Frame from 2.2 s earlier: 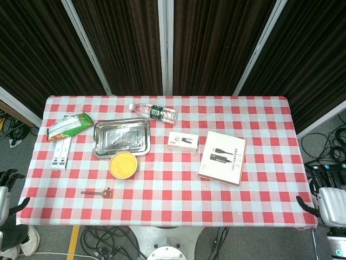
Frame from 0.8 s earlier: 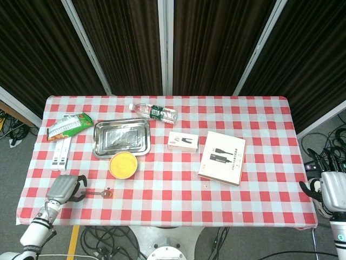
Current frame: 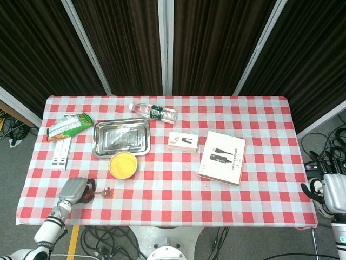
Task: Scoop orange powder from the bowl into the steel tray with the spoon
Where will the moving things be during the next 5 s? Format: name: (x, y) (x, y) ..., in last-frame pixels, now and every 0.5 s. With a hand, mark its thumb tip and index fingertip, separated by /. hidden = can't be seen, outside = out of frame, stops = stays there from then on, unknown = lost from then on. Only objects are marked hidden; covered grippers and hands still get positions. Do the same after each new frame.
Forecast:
metal spoon: (98, 193) (97, 191) (98, 179) (105, 161) (112, 162) (113, 163) (113, 163) (113, 163) (112, 162) (112, 157) (116, 160)
left robot hand: (93, 196)/(94, 190) (93, 193)/(94, 188) (92, 180)/(94, 175) (100, 161)/(101, 156) (104, 162)/(106, 155) (104, 163)/(106, 156) (104, 163)/(106, 157) (104, 162)/(106, 157) (102, 160)/(104, 156) (106, 157)/(109, 152) (111, 160)/(114, 155)
right robot hand: (302, 184)/(310, 152) (302, 184)/(311, 152) (304, 185)/(313, 152) (306, 184)/(315, 152) (307, 184)/(317, 152) (312, 186)/(323, 150) (316, 187)/(327, 149) stops

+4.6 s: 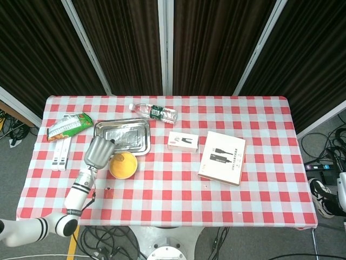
metal spoon: (112, 155) (117, 162) (118, 163) (115, 158) (115, 155) (117, 159) (115, 161) (113, 159) (111, 158) (112, 158) (115, 161)
left robot hand: (108, 157)/(111, 151) (113, 161)/(116, 156) (112, 162)/(115, 157) (108, 157)/(111, 151) (111, 155)/(116, 148) (114, 158)/(118, 152) (111, 159)/(115, 152) (105, 157)/(106, 152) (105, 158)/(108, 150) (110, 155)/(116, 149) (115, 160)/(121, 154)

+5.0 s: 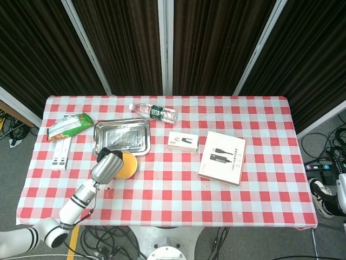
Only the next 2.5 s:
metal spoon: (115, 161) (115, 154) (115, 144) (118, 141) (121, 140) (122, 139)
left robot hand: (115, 160)/(121, 154) (109, 152)/(113, 146) (106, 144)/(108, 139) (107, 141)/(109, 131) (77, 147)/(74, 131) (35, 155)/(25, 135)
right robot hand: (315, 187)/(326, 151) (316, 187)/(326, 151) (315, 187)/(325, 151) (315, 187)/(325, 151) (312, 187)/(321, 153) (306, 187)/(314, 155)

